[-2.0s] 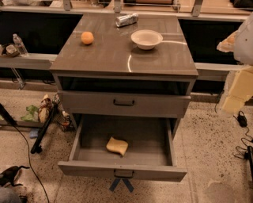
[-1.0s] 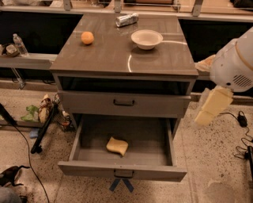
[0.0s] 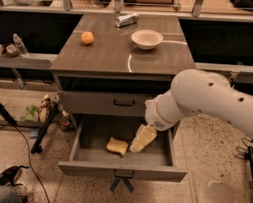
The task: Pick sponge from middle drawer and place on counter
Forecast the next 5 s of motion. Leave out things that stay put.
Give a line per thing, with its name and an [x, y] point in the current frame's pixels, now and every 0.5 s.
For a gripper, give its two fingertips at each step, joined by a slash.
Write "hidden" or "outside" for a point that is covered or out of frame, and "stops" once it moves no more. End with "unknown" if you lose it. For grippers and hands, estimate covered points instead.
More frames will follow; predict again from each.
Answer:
robot gripper: [133, 150]/[145, 103] [130, 148]/[145, 101] [129, 147]/[146, 106] [126, 147]/[147, 113] [121, 147]/[144, 118] [120, 148]/[143, 119] [118, 153]/[139, 125] [115, 155]/[135, 129] [113, 155]/[133, 131] [112, 155]/[132, 131] [111, 154]/[130, 132]

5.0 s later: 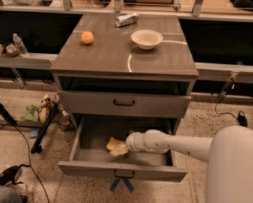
yellow sponge: [117, 146] [117, 146] [117, 146] [117, 146] [121, 145] [128, 141] [138, 132] [143, 127] [151, 115] [154, 95] [148, 81]
robot gripper: [111, 154]/[130, 132] [111, 157]/[129, 133] [111, 157]/[126, 135] [113, 153]/[121, 139] [117, 151]/[123, 140] [124, 148]/[130, 136] [134, 140]/[140, 127] [138, 135]/[144, 122] [145, 123]/[152, 109] [149, 103]/[155, 88] [144, 88]/[149, 74]

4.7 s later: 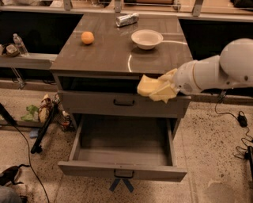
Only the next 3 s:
yellow sponge: [155, 88] [144, 77] [134, 65] [127, 55] [127, 51] stops
robot gripper: [150, 96]/[157, 81] [141, 84]/[146, 71] [132, 72]/[135, 60] [125, 61]/[129, 50] [124, 54]/[132, 38] [126, 51]/[140, 28] [134, 45]/[152, 19]

